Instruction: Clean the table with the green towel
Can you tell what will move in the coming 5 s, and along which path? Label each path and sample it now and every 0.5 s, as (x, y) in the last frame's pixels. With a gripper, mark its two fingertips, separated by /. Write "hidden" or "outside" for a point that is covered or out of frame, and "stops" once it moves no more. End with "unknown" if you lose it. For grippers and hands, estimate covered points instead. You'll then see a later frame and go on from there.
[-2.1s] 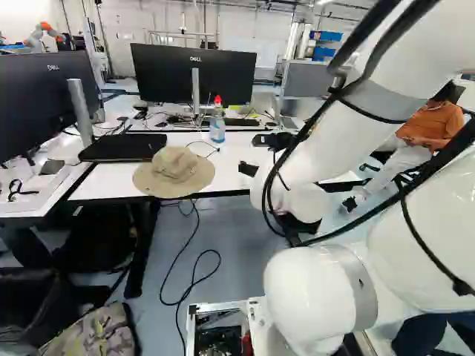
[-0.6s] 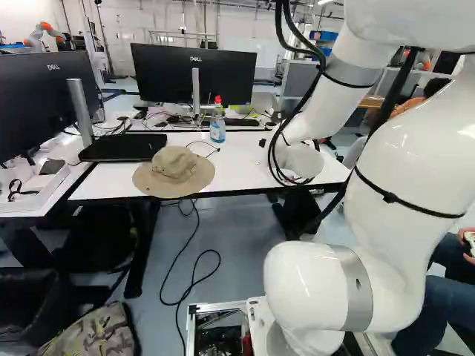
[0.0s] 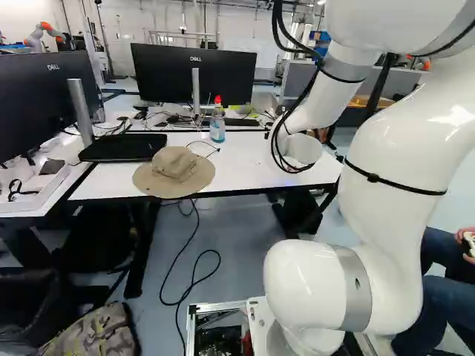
robot's right gripper: (270, 135)/(298, 138) (273, 136)/(300, 139) (276, 135)/(302, 138) (279, 135)/(303, 138) (280, 132)/(304, 135) (278, 131)/(300, 134) (275, 136)/(297, 139) (275, 139)/(297, 142) (277, 139)/(299, 142) (277, 140)/(298, 143) (285, 142)/(289, 142)

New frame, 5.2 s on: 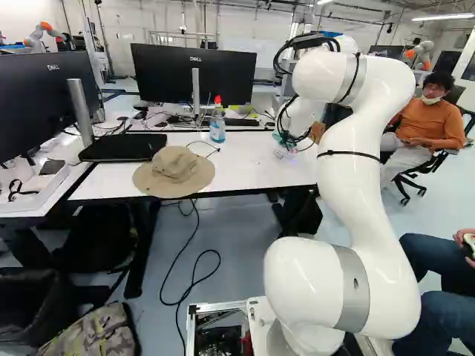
green towel: (285, 139) (286, 137) (284, 136) (280, 137) (280, 140) (282, 143) (285, 147) (286, 149) stops
robot's right gripper: (285, 142)/(289, 142) (286, 137)/(290, 138) (285, 133)/(289, 133) (281, 133)/(285, 134) (280, 135)/(284, 136) (284, 139)/(288, 139) (287, 142)/(291, 143) (287, 145)/(291, 145) (286, 146)/(291, 147) (286, 149)/(290, 150) (286, 153)/(290, 153)

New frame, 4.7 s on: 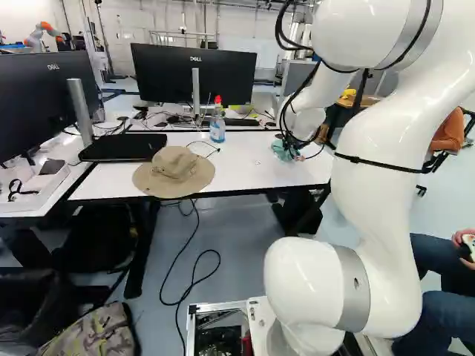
green towel: (284, 151) (284, 151) (284, 151) (284, 151) (282, 149) (277, 146) (269, 146) (266, 148) (269, 152) (277, 154) (286, 155)
robot's right gripper: (286, 151)/(290, 151) (285, 154)/(290, 155) (285, 155)/(290, 155) (285, 155)/(290, 155) (286, 151)/(290, 152) (279, 147)/(283, 148) (270, 147)/(274, 147) (267, 150)/(271, 150) (271, 155)/(275, 155) (279, 158)/(284, 159) (289, 159)/(294, 159)

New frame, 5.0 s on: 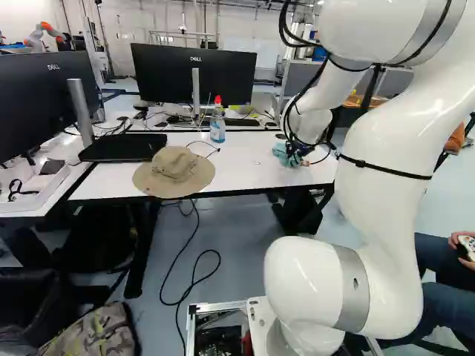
green towel: (286, 155) (289, 152) (283, 148) (274, 147) (266, 148) (272, 153) (281, 154) (285, 153) (289, 152) (287, 154) (280, 159)
robot's right gripper: (289, 159)/(294, 159) (292, 155)/(296, 156) (285, 151)/(289, 151) (275, 149)/(279, 150) (269, 151)/(273, 151) (275, 155)/(279, 156) (284, 158)/(289, 158) (292, 156)/(297, 157) (292, 153)/(296, 154) (289, 153)/(294, 154) (280, 158)/(285, 159)

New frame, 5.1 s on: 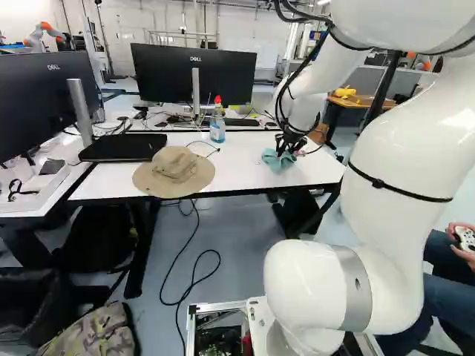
green towel: (278, 159) (280, 158) (283, 156) (281, 153) (276, 149) stops
robot's right gripper: (279, 159)/(284, 160) (279, 163)/(284, 163) (282, 157)/(287, 158) (284, 151)/(289, 152) (277, 145)/(281, 146) (276, 148)/(280, 148) (276, 150)/(280, 150) stops

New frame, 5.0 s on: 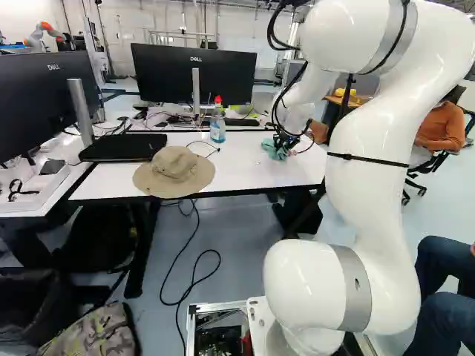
robot's right gripper: (277, 153)/(281, 154) (278, 149)/(282, 150) (270, 148)/(274, 149) (268, 151)/(272, 152) (273, 156)/(278, 156) (283, 157)/(288, 158) (286, 154)/(290, 154) (280, 150)/(284, 150) (271, 149)/(275, 149) (269, 152)/(273, 152) (274, 156)/(279, 156)

